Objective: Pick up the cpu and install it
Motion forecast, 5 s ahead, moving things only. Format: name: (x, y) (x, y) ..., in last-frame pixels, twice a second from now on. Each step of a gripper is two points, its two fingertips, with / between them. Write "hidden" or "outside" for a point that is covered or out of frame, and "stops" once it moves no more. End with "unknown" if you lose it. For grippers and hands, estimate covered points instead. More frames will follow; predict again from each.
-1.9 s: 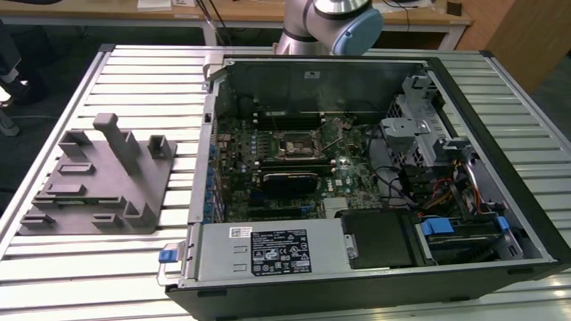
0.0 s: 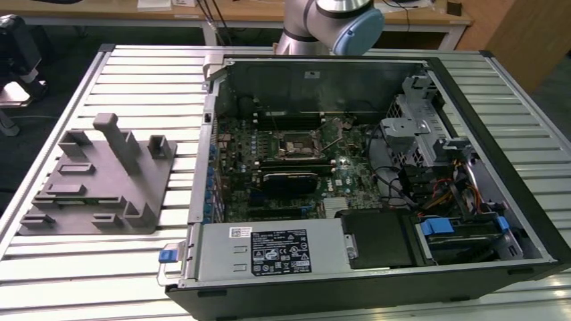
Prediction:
silver square CPU: (13, 94) (18, 94) (24, 94) (29, 94) (33, 94) (37, 94) (41, 94) (46, 95) (50, 95) (55, 95) (60, 95)
gripper: (39, 94)/(6, 96) (45, 94)/(13, 96) (52, 94)/(19, 96) (56, 94)/(24, 96) (60, 94)/(27, 96) (63, 95)/(31, 96) (67, 95)/(34, 97) (71, 95)/(38, 97) (74, 95)/(42, 97) (80, 95)/(47, 97) (85, 95)/(52, 97)

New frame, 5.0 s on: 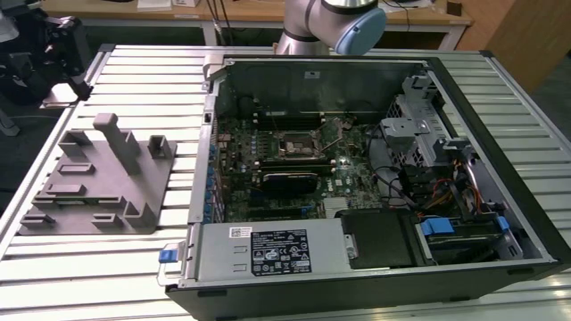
silver square CPU: (60, 95) (65, 94) (70, 94) (76, 94) (82, 94) (87, 93) (95, 93) (103, 91) (111, 91) (119, 90) (128, 89)
gripper: (85, 95)/(52, 97) (90, 95)/(57, 97) (95, 95)/(62, 97) (99, 95)/(67, 97) (105, 95)/(72, 97) (111, 95)/(79, 96) (118, 94)/(86, 96) (125, 94)/(94, 95) (133, 93)/(101, 94) (141, 92)/(110, 94) (150, 91)/(119, 93)

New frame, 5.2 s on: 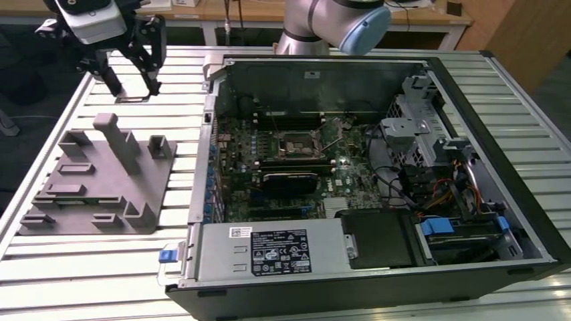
silver square CPU: (132, 89) (143, 88) (155, 87) (165, 87) (174, 86) (184, 86) (194, 85) (203, 83) (212, 83) (222, 82) (232, 81)
gripper: (154, 91)/(123, 92) (166, 90)/(134, 92) (176, 90)/(145, 91) (186, 89)/(154, 90) (195, 88)/(163, 89) (204, 87)/(173, 89) (213, 87)/(182, 88) (222, 86)/(191, 87) (231, 85)/(200, 86) (239, 84)/(209, 85) (248, 83)/(218, 84)

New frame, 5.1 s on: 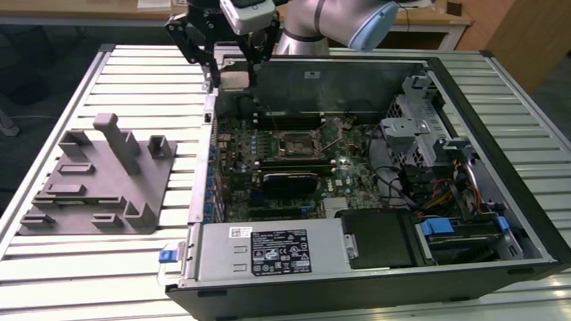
silver square CPU: (234, 80) (241, 79) (248, 78) (256, 77) (264, 76) (271, 76) (276, 78) (281, 80) (285, 82) (289, 86) (292, 90)
gripper: (249, 83)/(219, 84) (257, 82)/(227, 83) (264, 81)/(234, 82) (271, 80)/(242, 81) (279, 79)/(250, 80) (286, 78)/(257, 79) (293, 77)/(264, 78) (298, 80)/(269, 80) (301, 84)/(273, 85) (304, 88)/(276, 89) (306, 93)/(279, 94)

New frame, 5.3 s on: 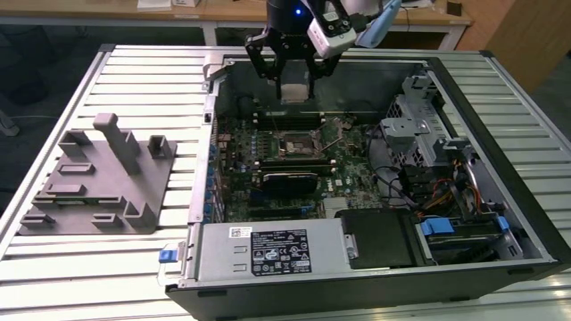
silver square CPU: (294, 93) (298, 97) (301, 101) (302, 105) (302, 109) (302, 112) (302, 115) (303, 118) (303, 121) stops
gripper: (308, 95)/(281, 96) (311, 99)/(284, 100) (314, 103)/(288, 104) (314, 107)/(288, 108) (314, 111)/(289, 111) (314, 114)/(289, 114) (314, 116)/(290, 117) (314, 119)/(290, 120) (314, 123)/(290, 123) stops

